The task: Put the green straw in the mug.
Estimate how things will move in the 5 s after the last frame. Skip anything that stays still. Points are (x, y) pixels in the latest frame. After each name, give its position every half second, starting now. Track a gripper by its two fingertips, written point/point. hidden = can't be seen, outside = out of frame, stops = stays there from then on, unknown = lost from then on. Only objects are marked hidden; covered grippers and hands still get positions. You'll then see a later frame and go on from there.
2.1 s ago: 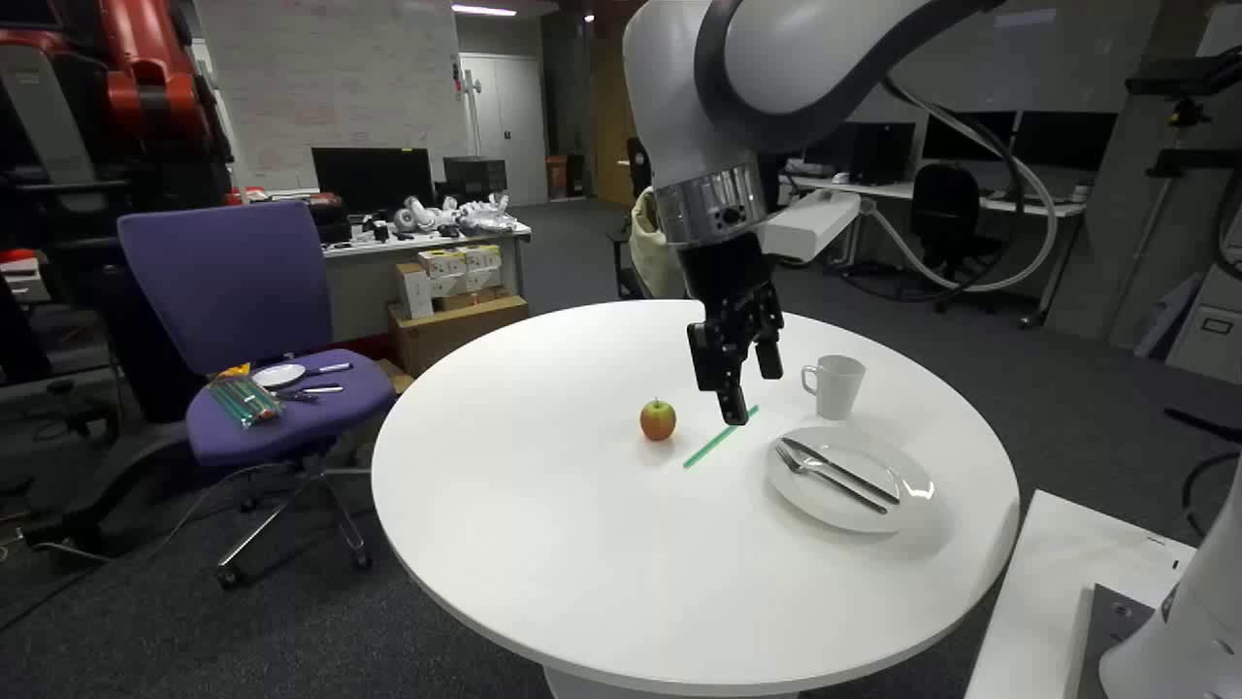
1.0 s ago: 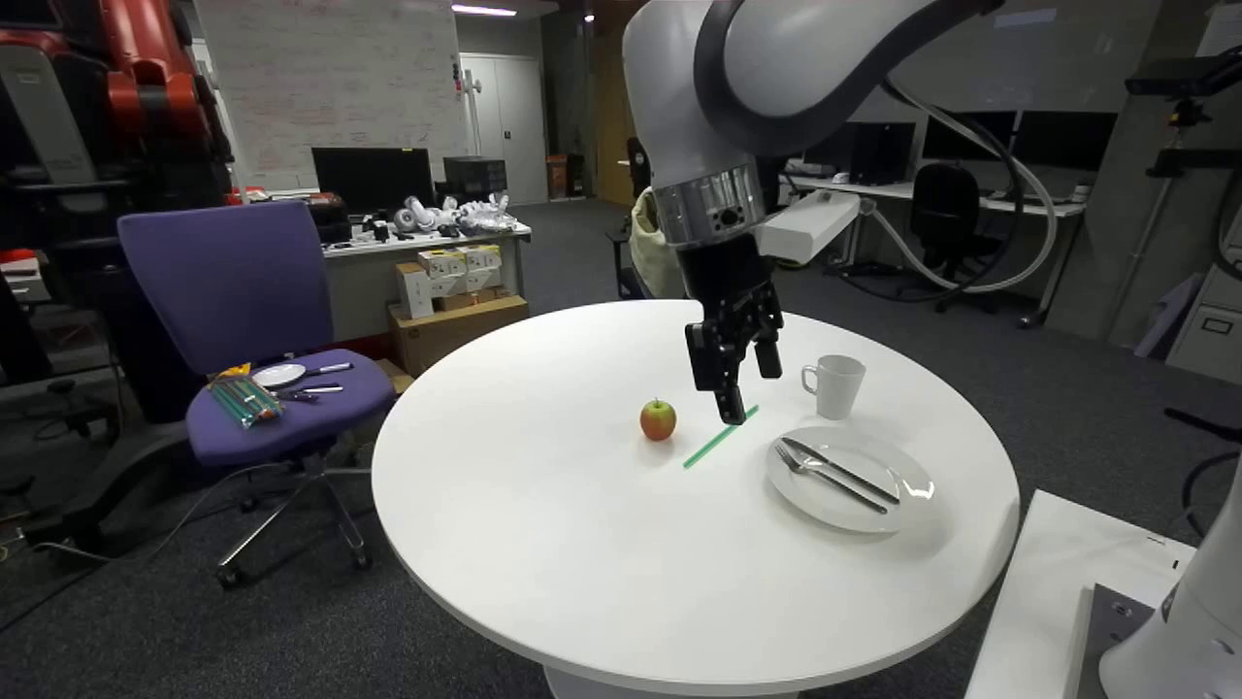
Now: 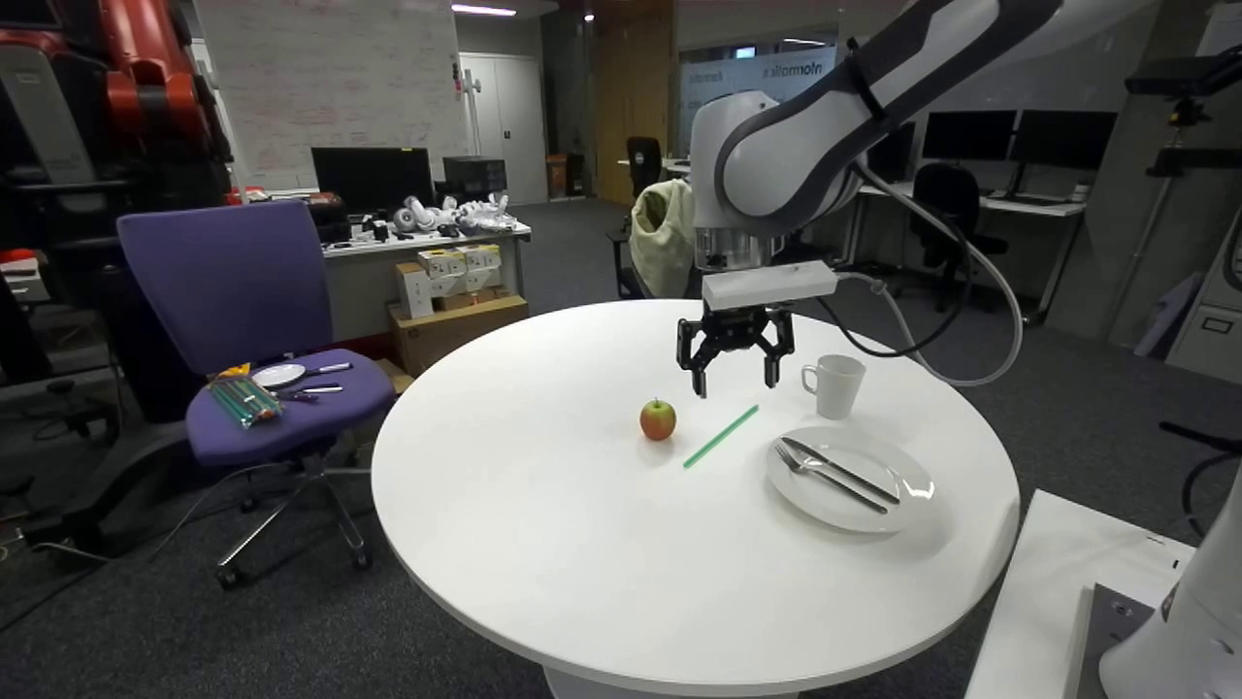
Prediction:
gripper: (766, 386)/(704, 396) (765, 390)/(701, 392) (756, 390)/(693, 386) (741, 388)/(690, 369) (751, 396)/(708, 376) (746, 408)/(705, 387) (741, 410)/(701, 389) (749, 418)/(708, 399) (741, 425)/(702, 406) (733, 437)/(695, 417) (732, 446)/(696, 426)

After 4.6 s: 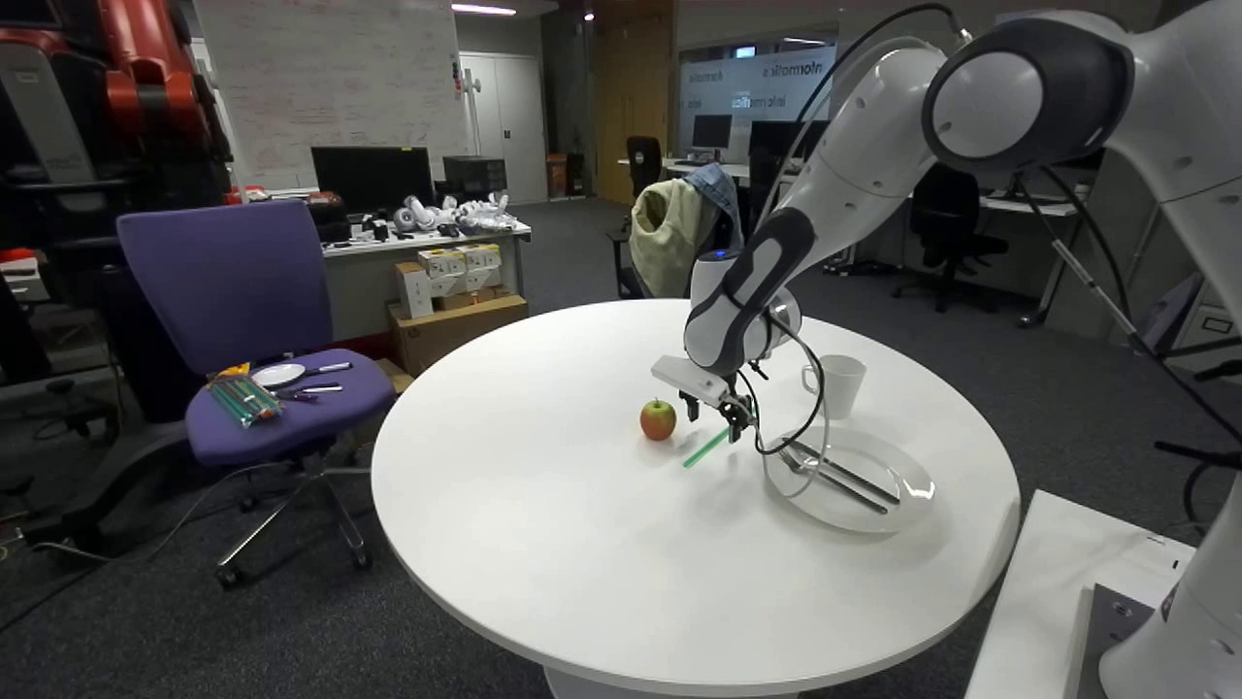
green straw: (722, 437) (720, 435) (718, 433) (716, 431) (713, 428) (707, 415) (701, 398) (695, 380) (708, 346) (739, 331) (757, 318)
gripper: (732, 439)/(695, 420) (729, 445)/(696, 427) (713, 436)/(701, 429) (713, 435)/(701, 428) (708, 431)/(707, 430) (708, 430)/(707, 430) (700, 416)/(700, 416) (689, 382)/(688, 382) (705, 346)/(704, 346) (732, 329)/(732, 328) (746, 306)/(746, 305)

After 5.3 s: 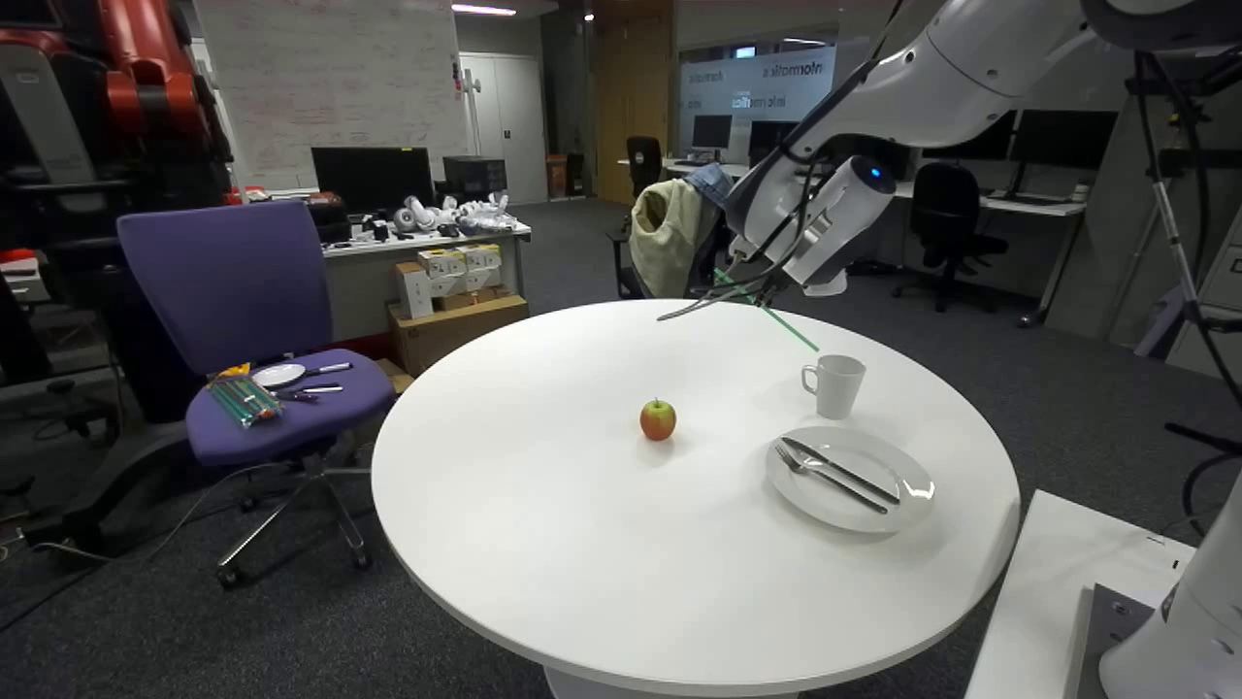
green straw: (767, 311) (777, 308) (759, 295) (740, 282) (705, 251) (662, 211) (663, 240) (701, 315) (731, 329) (749, 332) (748, 316)
gripper: (758, 303)/(758, 303) (800, 295)/(800, 295) (801, 284)/(802, 284) (737, 279)/(737, 278) (680, 234)/(680, 233) (650, 192)/(650, 191) (647, 220)/(647, 220) (706, 330)/(706, 329) (746, 348)/(745, 348) (749, 339)/(749, 338) (748, 316)/(747, 316)

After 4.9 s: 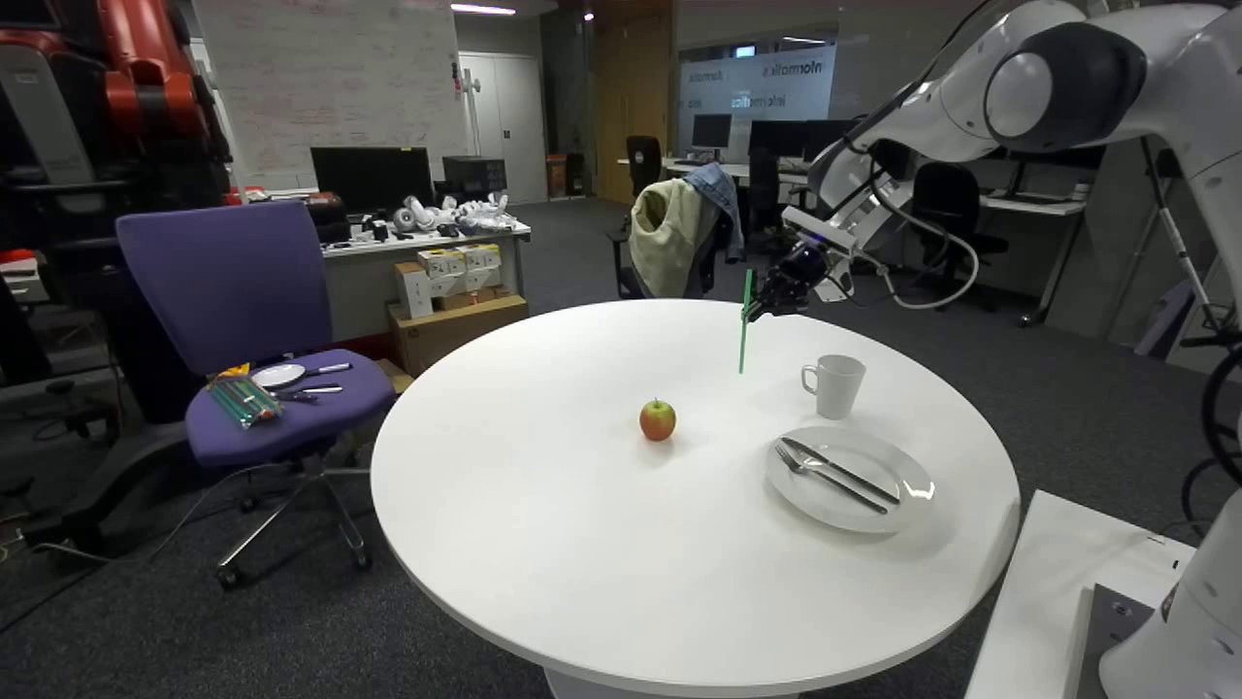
green straw: (745, 320) (756, 304) (776, 297) (789, 297) (799, 297) (804, 296) (811, 296) (820, 305) (823, 313) (817, 327) (815, 342)
gripper: (746, 322)/(745, 322) (755, 303)/(755, 302) (776, 296)/(776, 296) (790, 295)/(790, 294) (798, 291)/(798, 291) (803, 289)/(803, 289) (806, 291)/(806, 291) (817, 301)/(816, 301) (821, 306)/(820, 306) (812, 323)/(811, 323) (810, 337)/(810, 337)

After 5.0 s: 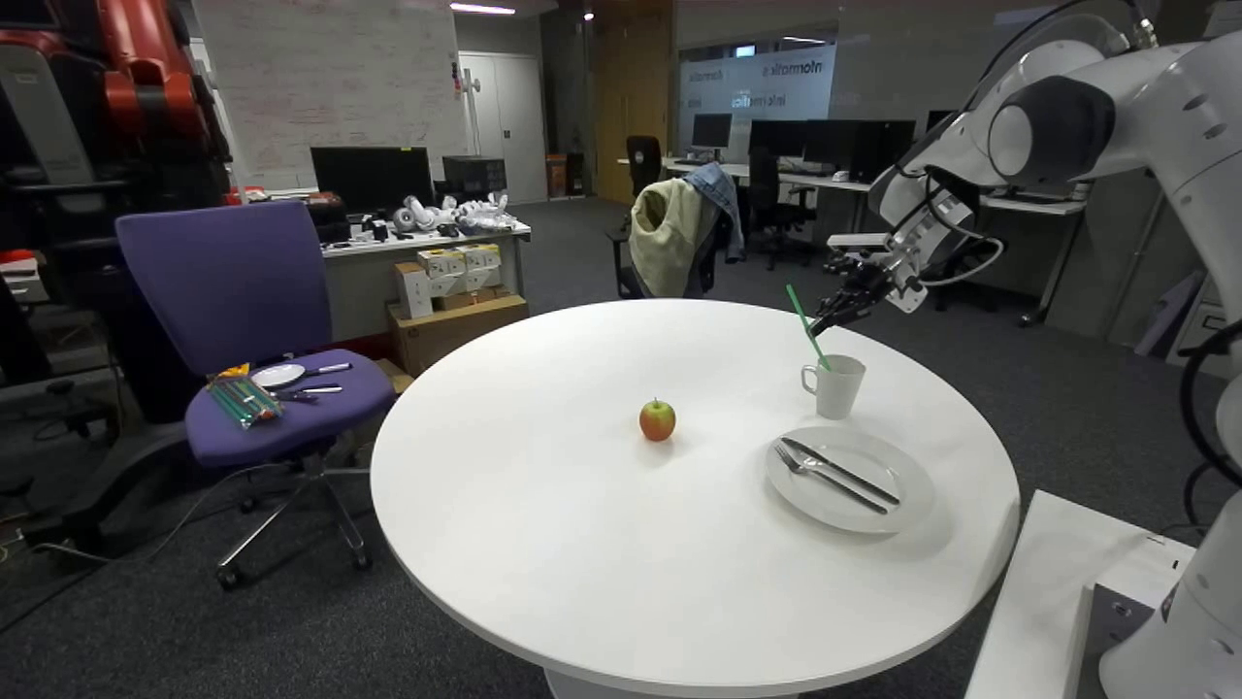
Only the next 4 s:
gripper: (810, 337)/(810, 337) (814, 342)/(813, 341) (826, 349)/(809, 345) (846, 352)/(815, 345) (848, 337)/(815, 328) (829, 324)/(792, 317) (792, 294)/(747, 293) (756, 288)/(706, 289) (750, 305)/(702, 305)

